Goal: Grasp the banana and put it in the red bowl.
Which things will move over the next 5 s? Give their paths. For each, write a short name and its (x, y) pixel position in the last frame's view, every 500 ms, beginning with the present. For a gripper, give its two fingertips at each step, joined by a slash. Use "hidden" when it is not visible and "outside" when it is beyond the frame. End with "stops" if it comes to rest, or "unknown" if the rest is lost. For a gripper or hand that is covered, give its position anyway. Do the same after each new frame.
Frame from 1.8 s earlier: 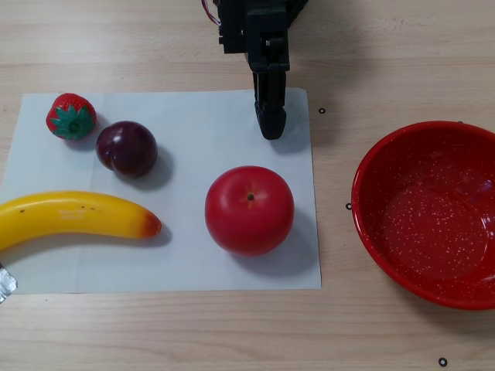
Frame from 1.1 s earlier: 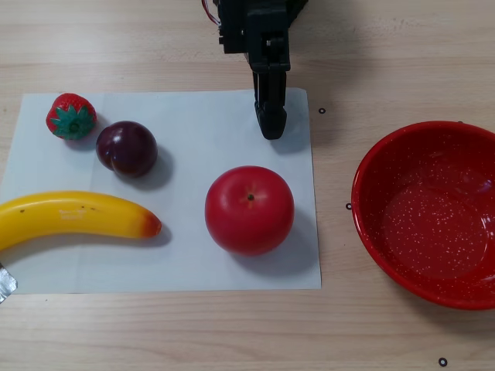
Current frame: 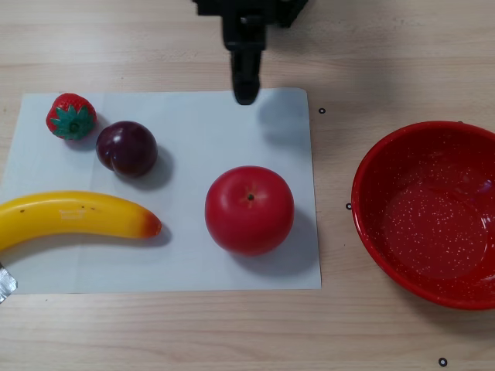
yellow banana: (60, 214) (60, 214) (60, 214) (60, 214) (60, 214) (60, 214) (60, 214) (58, 216) (57, 212) (62, 186) (94, 146)
black robot gripper: (245, 99)/(245, 103) (192, 91)/(190, 95) (121, 109)/(116, 113) (69, 150)/(62, 155) (66, 149)/(42, 197) (82, 151)/(46, 233) (76, 177)/(39, 257) (72, 192)/(44, 254) (75, 191)/(51, 243) (87, 165)/(63, 218) (122, 125)/(106, 175)

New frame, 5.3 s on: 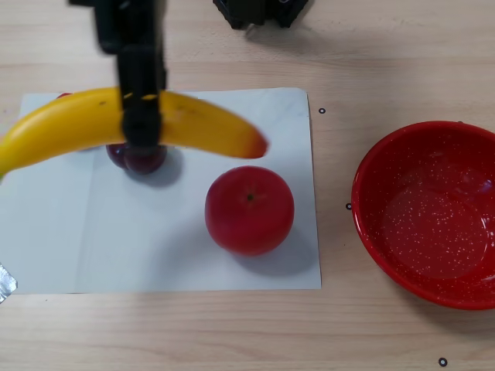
yellow banana: (122, 121) (270, 98) (430, 107) (454, 172) (462, 187) (469, 194) (467, 194) (467, 193) (463, 193) (460, 193) (458, 193)
black robot gripper: (152, 100)/(142, 147) (282, 74)/(303, 117) (399, 87)/(467, 116) (422, 161)/(485, 189) (427, 165)/(489, 188) (418, 155)/(452, 165) (352, 119)/(362, 123) (290, 101)/(294, 105) (276, 133)/(278, 137) (266, 148)/(266, 152) (263, 136)/(264, 141)

